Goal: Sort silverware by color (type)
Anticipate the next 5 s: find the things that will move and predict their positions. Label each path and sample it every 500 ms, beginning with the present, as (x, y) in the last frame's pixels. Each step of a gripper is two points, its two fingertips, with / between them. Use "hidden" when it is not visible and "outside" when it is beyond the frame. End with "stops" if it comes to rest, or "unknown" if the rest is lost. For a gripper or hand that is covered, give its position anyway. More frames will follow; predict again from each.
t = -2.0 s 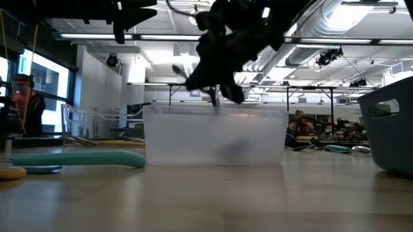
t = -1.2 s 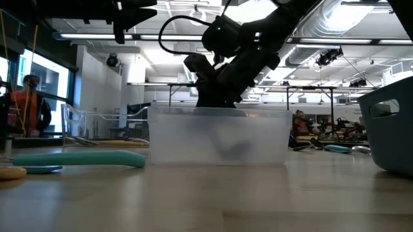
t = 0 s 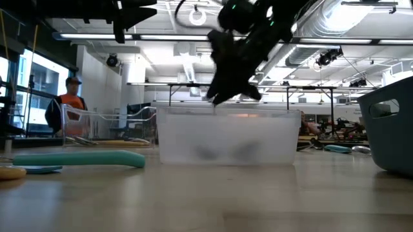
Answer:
robot's right gripper: (210, 97)/(214, 102) (252, 67)/(254, 72) (240, 7)/(239, 14) stops

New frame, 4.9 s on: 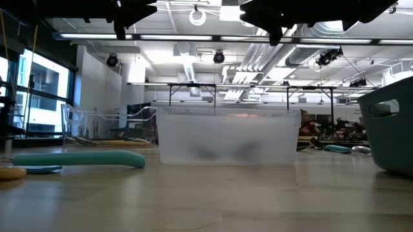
robot's left gripper: (157, 8)/(157, 0) (157, 10)/(157, 2) (157, 14)/(157, 6) (157, 14)/(157, 6) (157, 14)/(157, 7) (140, 16)/(137, 7) (104, 15)/outside (114, 51)/(109, 29) (96, 100)/(91, 91) (108, 129)/(104, 126) (95, 150)/(87, 153)
robot's right gripper: (240, 10)/(239, 16) (240, 6)/(239, 12) (240, 6)/(239, 13) (240, 9)/(239, 10) (240, 8)/(240, 8) (240, 8)/(240, 8) (255, 9)/(255, 9) (265, 16)/(265, 16) stops

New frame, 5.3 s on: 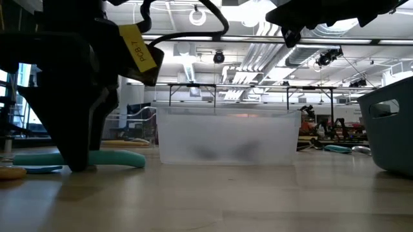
teal-handled metal spoon: (67, 159) (69, 159) (74, 107) (96, 29) (139, 25) (158, 19) (167, 13) (183, 11) (190, 12) (191, 13) (209, 21)
robot's left gripper: (95, 166)/(86, 173) (97, 167)/(95, 169) (91, 130)/(88, 130) outside (165, 2)/outside outside outside outside outside outside (189, 2)/outside
robot's right gripper: (265, 19)/(265, 19) (265, 19)/(265, 19) (265, 19)/(265, 19) (264, 15)/(264, 15) outside (259, 2)/(259, 2) (247, 0)/(247, 1) outside/(199, 14) outside/(187, 9) (187, 2)/(187, 4) (193, 11)/(193, 13)

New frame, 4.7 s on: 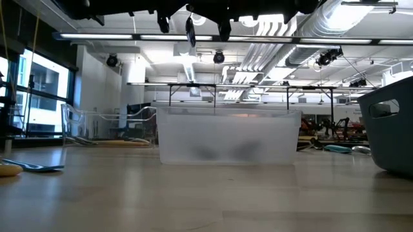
teal-handled metal spoon: (191, 14) (221, 26) (260, 36) (268, 38) (268, 38) (294, 25) (405, 6) (405, 57) hidden hidden hidden
robot's left gripper: outside (175, 12)/outside (155, 23)/(153, 9) (154, 27)/(152, 17) (153, 20)/(152, 20) (152, 17)/(152, 17) (152, 12)/(152, 12) stops
robot's right gripper: (187, 3)/(187, 5) (206, 15)/(206, 17) (259, 37)/(259, 38) (263, 37)/(263, 38) (263, 37)/(263, 38) (266, 17)/(265, 19) outside outside outside outside outside

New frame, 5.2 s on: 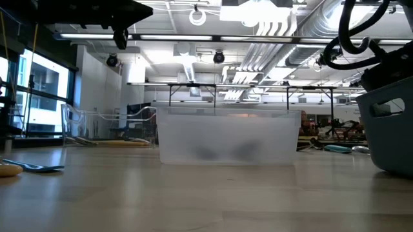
robot's left gripper: (153, 12)/(153, 12) (153, 12)/(153, 12) (153, 12)/(153, 12) (153, 13)/(153, 13) (153, 14)/(153, 14) (153, 14)/(153, 14) (154, 15)/(154, 15) (154, 1)/(154, 1) (155, 4)/(155, 4) stops
robot's right gripper: outside outside outside outside outside (376, 27)/(368, 46) (310, 10)/(308, 28) (242, 8)/(243, 20) (231, 3)/(231, 13) (227, 15)/(227, 20) (235, 22)/(235, 23)

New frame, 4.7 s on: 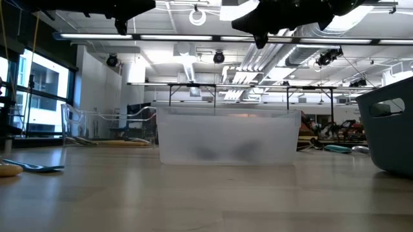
thin blue utensil: (31, 166) (31, 166) (31, 166) (31, 166) (31, 166) (31, 166) (31, 166) (31, 166) (32, 166) (39, 162) (50, 156)
robot's left gripper: (155, 5)/(155, 5) (155, 5)/(155, 5) (155, 5)/(155, 5) (154, 14)/(153, 11) (108, 40)/(101, 31) (56, 78)/(36, 70) (34, 133)/(11, 129) (16, 147)/outside (18, 156)/outside (36, 158)/(11, 160) (51, 157)/(32, 159)
robot's right gripper: (233, 25)/(233, 26) (235, 21)/(235, 21) (235, 21)/(235, 21) (235, 23)/(235, 23) (235, 24)/(235, 24) (237, 30)/(237, 30) (238, 34)/(238, 34) stops

